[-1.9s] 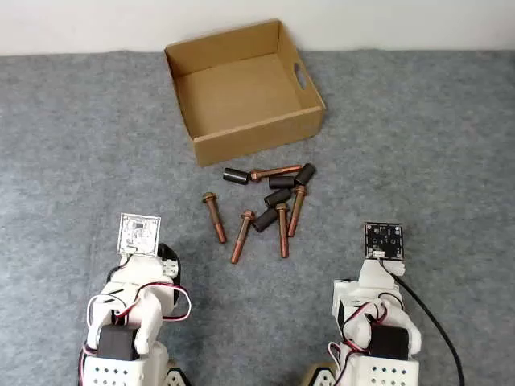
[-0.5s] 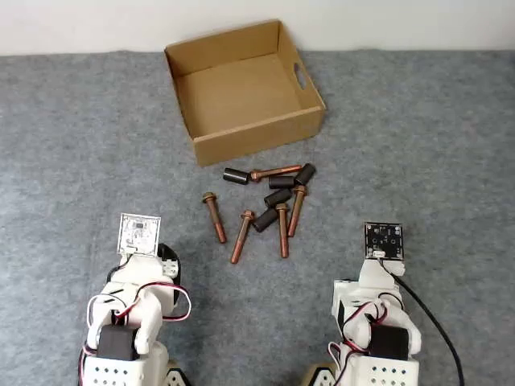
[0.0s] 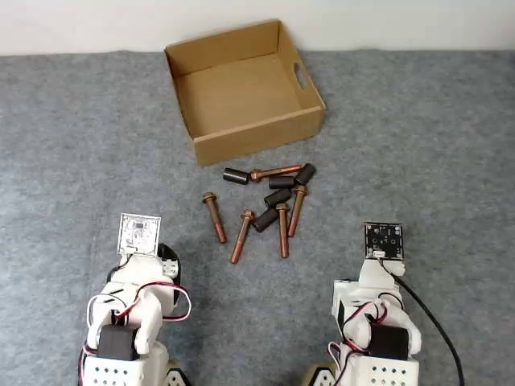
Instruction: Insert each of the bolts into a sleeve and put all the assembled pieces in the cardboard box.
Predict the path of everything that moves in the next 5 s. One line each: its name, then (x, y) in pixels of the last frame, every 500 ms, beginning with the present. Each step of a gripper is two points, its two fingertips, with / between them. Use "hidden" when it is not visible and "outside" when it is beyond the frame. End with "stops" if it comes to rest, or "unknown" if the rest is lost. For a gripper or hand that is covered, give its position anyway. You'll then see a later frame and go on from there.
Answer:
right gripper: (347, 283)/(353, 283) (347, 283)/(353, 283) (352, 254)/(359, 253) (330, 213)/(343, 212) (308, 171)/(327, 171) (298, 170)/(321, 172) (295, 173)/(316, 176) (299, 175)/(315, 179) (328, 181)/(345, 185) (358, 187)/(375, 192) (379, 203)/(396, 209)

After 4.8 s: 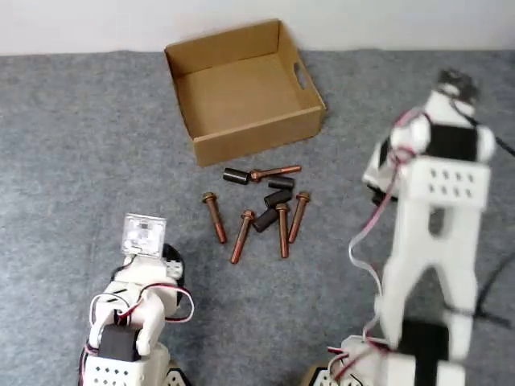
black sleeve: hidden hidden (403, 257) (402, 258) (402, 258) (402, 258) (402, 258) (402, 258) (376, 252) (344, 244) (297, 240)
copper bolt: (215, 216) (215, 216) (215, 216) (215, 216) (215, 216) (215, 216) (215, 216) (210, 224) (197, 217) (184, 205) (172, 202)
left gripper: (161, 249)/(167, 249) (161, 242)/(167, 242) (160, 235)/(167, 235) (171, 226)/(181, 229) (185, 211)/(204, 210) (194, 207)/(222, 204) (201, 207)/(222, 206) (201, 213)/(217, 212) (188, 207)/(204, 207) (172, 197)/(190, 198) (155, 195)/(176, 196)
right gripper: (376, 191)/(393, 196) (383, 220)/(401, 227) (390, 248)/(409, 258) (390, 255)/(410, 266) (390, 255)/(410, 266) (390, 255)/(410, 266) (390, 255)/(410, 266) (390, 255)/(410, 266) (364, 250)/(385, 257) (331, 244)/(354, 246) (285, 244)/(307, 238)

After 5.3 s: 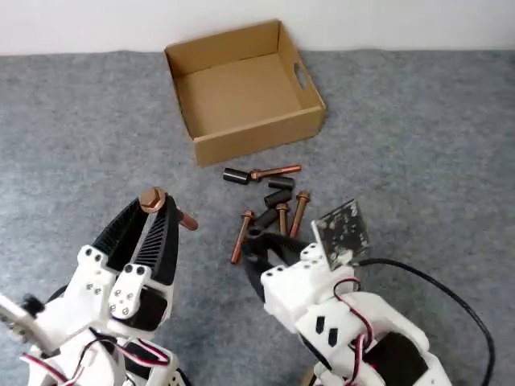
black sleeve: (257, 241) (235, 261) (219, 259) (224, 254) (224, 253) (224, 254) (225, 255) (224, 252) (246, 232) (292, 173) (286, 99)
copper bolt: (167, 209) (181, 221) (194, 226) (194, 224) (189, 223) (202, 233) (216, 248) (224, 252) (248, 232) (292, 167) (285, 95)
left gripper: (145, 201)/(169, 199) (154, 213)/(179, 209) (171, 212)/(193, 211) (171, 212)/(194, 210) (163, 208)/(186, 206) (180, 224)/(202, 222) (196, 240)/(217, 240) (196, 234)/(233, 245) (169, 225)/(205, 230) (127, 235)/(133, 235) (133, 257)/(140, 257)
right gripper: (245, 249)/(266, 236) (223, 266)/(243, 250) (206, 265)/(226, 246) (211, 259)/(230, 240) (211, 258)/(230, 240) (210, 262)/(229, 240) (212, 264)/(229, 240) (214, 261)/(231, 238) (234, 238)/(256, 220) (280, 175)/(305, 166) (272, 103)/(297, 98)

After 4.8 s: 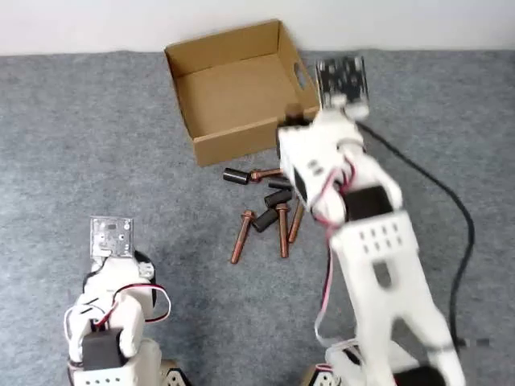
black sleeve: (295, 124) (272, 62) (262, 88) hidden hidden hidden hidden (274, 116) stops
copper bolt: (294, 120) (272, 59) (262, 85) hidden hidden hidden hidden (270, 112) stops
left gripper: (131, 253)/(138, 253) (137, 262)/(143, 262) (131, 264)/(138, 264) stops
right gripper: (280, 129)/(307, 123) (259, 64)/(282, 60) (251, 92)/(271, 85) (252, 101)/(274, 93) (253, 109)/(277, 102) (248, 128)/(271, 116) (243, 152)/(259, 138) (239, 176)/(248, 159) (235, 185)/(241, 168) (232, 183)/(237, 168) (233, 181)/(240, 167)

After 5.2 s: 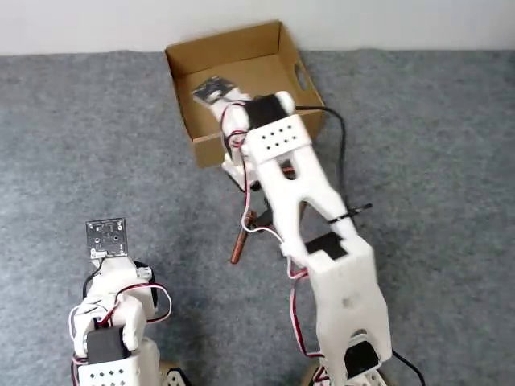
black sleeve: hidden hidden hidden hidden (404, 267) (403, 268) (403, 268) (403, 268) (402, 267) (395, 266) (388, 264)
left gripper: (131, 264)/(138, 264) (130, 263)/(137, 263) (124, 254)/(130, 253) (138, 236)/(144, 236) (155, 233)/(163, 235) (185, 236)/(198, 239) (203, 230)/(217, 234) (221, 224)/(236, 229) (237, 219)/(252, 226) (241, 223)/(257, 229) (246, 227)/(262, 232)
right gripper: (245, 182)/(254, 169) (297, 190)/(314, 186) (359, 244)/(378, 248) (383, 267)/(403, 277) (390, 263)/(413, 275) (388, 265)/(413, 278) (388, 265)/(413, 278) (388, 265)/(413, 278) (387, 265)/(412, 278) (380, 265)/(405, 275) (374, 264)/(399, 273)

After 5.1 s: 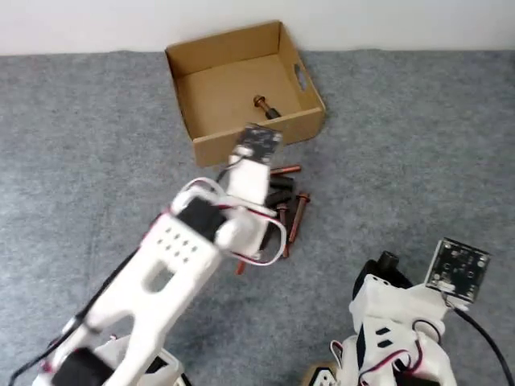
black sleeve: (387, 264) (336, 258) (270, 262) (229, 270) (220, 268) (219, 267) (217, 266) (218, 267) (232, 257) (267, 232) (304, 228)
copper bolt: (248, 245) (203, 222) (179, 233) (176, 234) (187, 233) (187, 243) (197, 251) (211, 263) (232, 256) (269, 229) (305, 223)
left gripper: (247, 228)/(263, 232) (191, 206)/(211, 208) (161, 220)/(183, 218) (154, 224)/(178, 221) (163, 223)/(188, 220) (162, 230)/(187, 228) (175, 240)/(200, 240) (187, 252)/(219, 257) (172, 242)/(202, 251) (136, 224)/(142, 224) (147, 249)/(154, 249)
right gripper: (373, 264)/(398, 273) (324, 262)/(347, 262) (260, 268)/(280, 257) (219, 277)/(237, 259) (208, 276)/(227, 257) (207, 275)/(227, 255) (206, 275)/(225, 254) (209, 278)/(226, 255) (223, 266)/(241, 246) (257, 236)/(279, 225) (293, 230)/(316, 223)

